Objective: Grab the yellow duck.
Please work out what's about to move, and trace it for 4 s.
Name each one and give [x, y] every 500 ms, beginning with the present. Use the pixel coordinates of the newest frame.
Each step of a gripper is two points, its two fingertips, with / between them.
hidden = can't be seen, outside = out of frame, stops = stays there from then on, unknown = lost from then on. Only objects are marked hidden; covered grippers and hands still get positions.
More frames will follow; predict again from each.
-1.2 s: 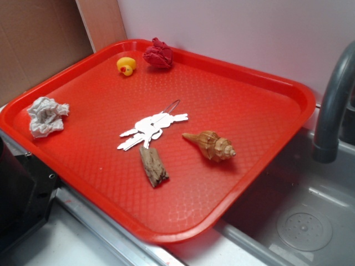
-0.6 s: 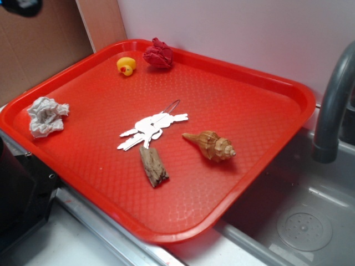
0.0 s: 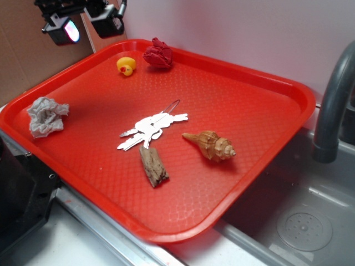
yellow rubber duck: [126, 66] [126, 66] [126, 66] [126, 66] [126, 67] [122, 64] [103, 45] [70, 8] [79, 3]
robot's right gripper: [77, 41]/[113, 35] [81, 45]/[116, 38] [90, 63]/[124, 54] [101, 79]/[131, 78] [128, 70]/[157, 69] [125, 71]/[145, 71] [107, 48]/[128, 47] [77, 14]/[96, 12] [97, 8]/[116, 10]

